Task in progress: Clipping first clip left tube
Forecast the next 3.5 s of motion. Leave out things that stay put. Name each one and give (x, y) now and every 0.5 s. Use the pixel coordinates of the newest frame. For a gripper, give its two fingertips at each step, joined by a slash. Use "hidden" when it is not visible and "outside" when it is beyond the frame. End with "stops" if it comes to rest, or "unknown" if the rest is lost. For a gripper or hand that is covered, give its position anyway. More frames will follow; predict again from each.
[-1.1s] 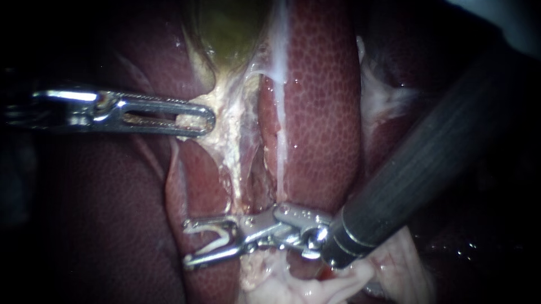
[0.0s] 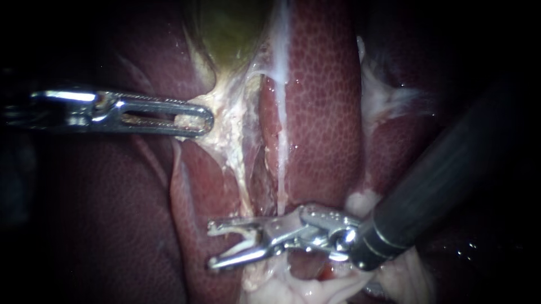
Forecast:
white surgical clip: (233, 241) (268, 233) (282, 221) (263, 230) (244, 239) (235, 242) (229, 243) (223, 245)
pale tissue tube: (246, 207) (243, 207) (243, 207) (233, 207) (224, 207) stops
right gripper: (209, 227)/(210, 265) (241, 218)/(244, 256) (254, 206)/(260, 243) (237, 214)/(240, 252) (219, 222)/(221, 262) (210, 226)/(213, 264) (203, 228)/(208, 266) (196, 231)/(203, 267)

